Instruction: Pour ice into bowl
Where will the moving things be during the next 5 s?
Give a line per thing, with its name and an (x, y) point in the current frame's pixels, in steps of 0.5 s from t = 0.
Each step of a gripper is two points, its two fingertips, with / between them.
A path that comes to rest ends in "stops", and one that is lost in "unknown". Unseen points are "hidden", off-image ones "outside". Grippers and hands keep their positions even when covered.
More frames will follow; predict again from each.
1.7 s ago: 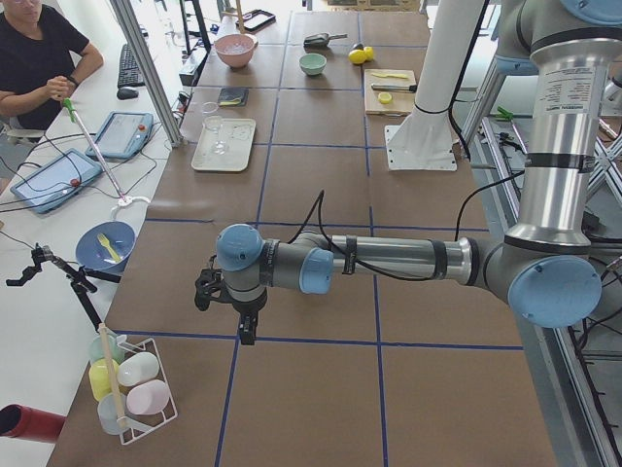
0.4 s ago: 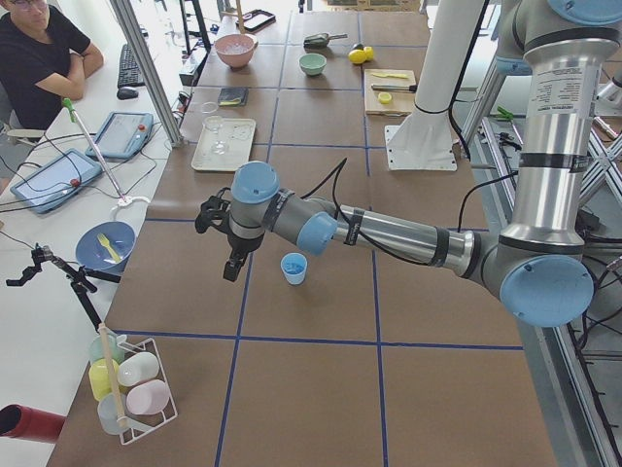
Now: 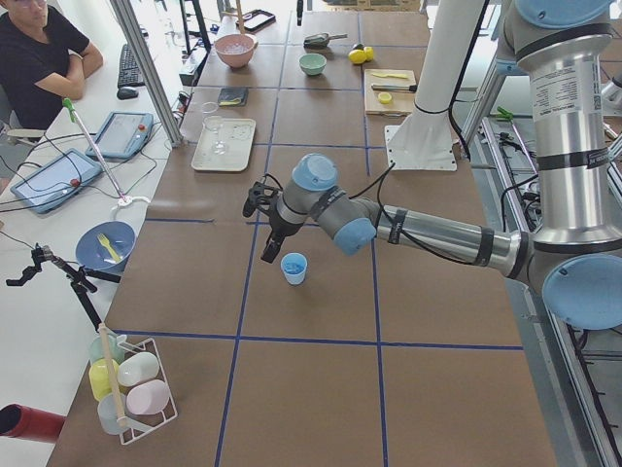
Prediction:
green bowl: (312, 64) (312, 64) (312, 64) (313, 64) (314, 64) (308, 70) (302, 76) (297, 83) (304, 100) (308, 114) (309, 123)
left gripper: (266, 262)/(270, 258) (275, 259)/(276, 255) (284, 256)/(281, 252) (287, 256)/(283, 252) (288, 257)/(283, 253) (298, 264)/(294, 252) (309, 272)/(306, 251) (318, 278)/(316, 250) (307, 279)/(306, 252) (299, 278)/(298, 252) (294, 273)/(294, 249)
right gripper: (299, 25)/(299, 22) (306, 39)/(306, 36) (312, 53)/(312, 49) (314, 59)/(314, 55) (315, 60)/(315, 57) (310, 66)/(310, 63) (306, 72)/(306, 69) (302, 79)/(302, 76) (308, 95)/(308, 92) (312, 108)/(312, 105) (313, 117)/(313, 114)

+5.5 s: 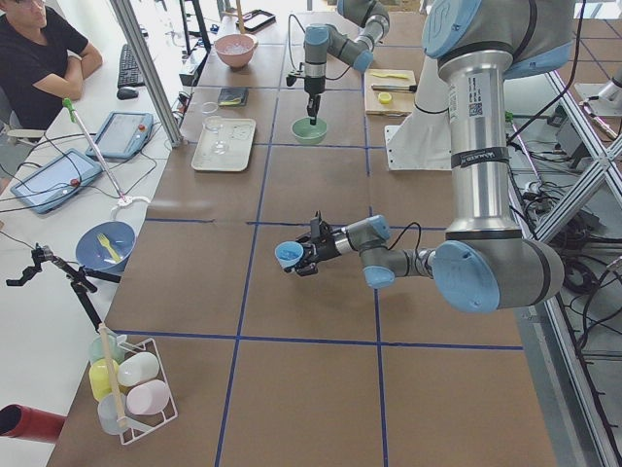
light blue cup: (290, 257) (285, 239) (280, 221) (277, 204) (285, 191) (290, 181) (292, 176) (294, 172) (294, 165) (294, 158) (295, 155)
green bowl: (309, 130) (308, 144) (308, 158) (307, 170) stops
left gripper: (290, 270)/(291, 247) (283, 251)/(286, 230) (277, 233)/(281, 213) (272, 215)/(278, 196) (278, 197)/(285, 185) (283, 183)/(290, 179) (286, 173)/(294, 179) (288, 163)/(298, 178) (290, 154)/(298, 175) (290, 147)/(296, 169) (290, 144)/(296, 166)
right gripper: (313, 125)/(313, 122) (309, 132)/(310, 128) (305, 139)/(306, 135) (302, 144)/(303, 139) (304, 124)/(304, 120) (305, 113)/(305, 109) stops

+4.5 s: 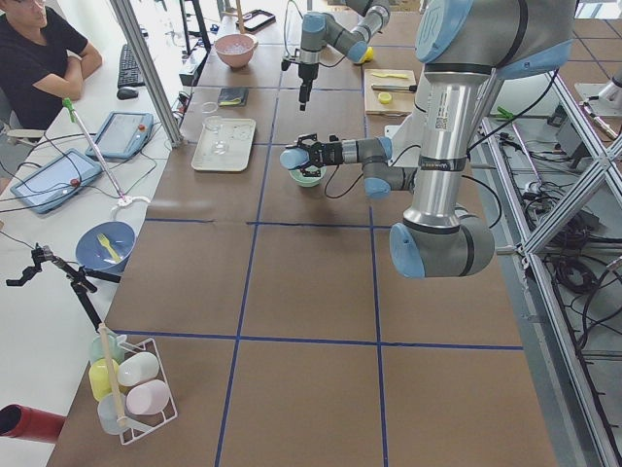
light blue cup: (294, 159) (295, 155) (295, 152) (299, 163) (302, 173) (305, 190) (308, 213) (309, 234) (308, 249) (307, 254) (306, 260)
left gripper: (290, 147)/(296, 169) (290, 144)/(296, 166) (291, 141)/(296, 163) (292, 156)/(300, 169) (294, 170)/(303, 176) (296, 191)/(306, 189) (299, 220)/(309, 210) (302, 245)/(310, 228) (303, 262)/(309, 240) (302, 267)/(308, 245) (301, 273)/(307, 250)
right gripper: (301, 111)/(302, 107) (301, 111)/(302, 107) (301, 111)/(302, 107) (302, 111)/(303, 107) (302, 111)/(303, 107) (303, 111)/(303, 107) (304, 112)/(304, 108) (306, 115)/(306, 111) (308, 121)/(308, 117) (307, 133)/(307, 128) (306, 144)/(306, 139)

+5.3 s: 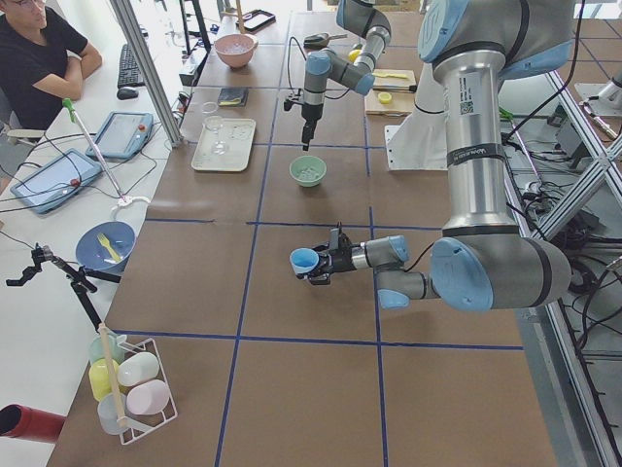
green bowl: (307, 170) (307, 170) (307, 171) (308, 172) (303, 140) (298, 102) (292, 65) (299, 61) (307, 58) stops
left gripper: (300, 276)/(306, 254) (296, 276)/(299, 252) (289, 273)/(291, 247) (275, 262)/(281, 238) (254, 262)/(258, 242) (231, 263)/(232, 249) (209, 265)/(207, 256) (202, 265)/(200, 255) (197, 265)/(194, 255) (197, 267)/(194, 257) (206, 277)/(201, 269)
right gripper: (305, 151)/(305, 146) (307, 160)/(307, 154) (309, 166)/(309, 161) (311, 166)/(311, 162) (306, 135)/(306, 131) (299, 98)/(299, 95) (293, 61)/(293, 58) (300, 57)/(300, 54) (307, 55)/(307, 52) (307, 54)/(307, 50) (304, 35)/(304, 31)

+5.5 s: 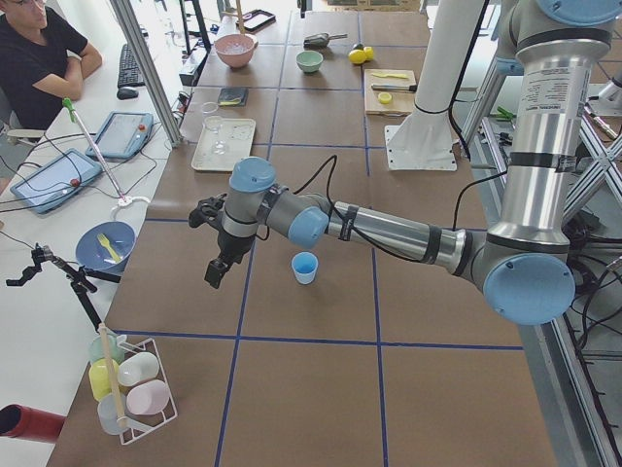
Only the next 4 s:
left gripper: (214, 287)/(208, 279) (233, 334)/(227, 329) (238, 343)/(232, 338) (239, 345)/(234, 340) (239, 345)/(235, 341) (240, 345)/(237, 341) stops

